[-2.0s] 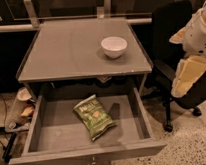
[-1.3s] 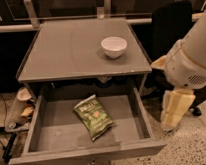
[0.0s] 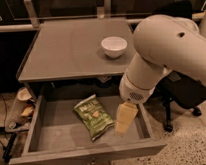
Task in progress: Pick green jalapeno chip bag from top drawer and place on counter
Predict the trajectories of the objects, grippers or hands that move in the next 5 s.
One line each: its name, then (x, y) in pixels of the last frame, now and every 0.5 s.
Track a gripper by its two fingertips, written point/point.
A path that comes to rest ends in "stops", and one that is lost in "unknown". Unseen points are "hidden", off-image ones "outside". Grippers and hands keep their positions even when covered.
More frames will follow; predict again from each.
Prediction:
robot gripper: (119, 134)/(121, 85) (109, 136)/(114, 90) (94, 134)/(104, 94) (87, 130)/(100, 95) (84, 129)/(98, 96) (79, 127)/(94, 98) (77, 125)/(92, 99) (78, 124)/(93, 100) (77, 125)/(92, 102) (78, 125)/(91, 104) (81, 122)/(90, 108)

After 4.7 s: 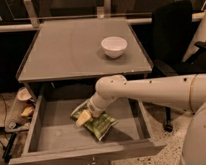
green jalapeno chip bag: (94, 119) (94, 118) (95, 118) (98, 116) (106, 110) (112, 107) (114, 105) (110, 100) (99, 85) (93, 76) (86, 68)
robot gripper: (78, 125)/(91, 105) (83, 121)/(89, 110) (86, 119)/(89, 112) (89, 116)/(91, 111) (96, 110)/(98, 105) (102, 108)/(104, 102) (103, 106)/(105, 99) (99, 101)/(101, 94) (87, 86)/(89, 79) (80, 77)/(83, 70) (73, 68)/(76, 62)

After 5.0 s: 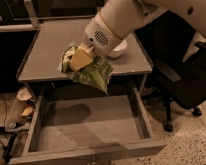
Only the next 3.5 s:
green jalapeno chip bag: (86, 68) (75, 58) (69, 52) (66, 50) (64, 50) (63, 51) (63, 52) (60, 57)
robot gripper: (73, 68)/(76, 62) (63, 58)/(66, 52) (58, 52)/(61, 47) (56, 50)/(58, 45) (54, 50)/(57, 45) (54, 51)/(56, 46) (54, 51)/(56, 46) (49, 53)/(58, 42)

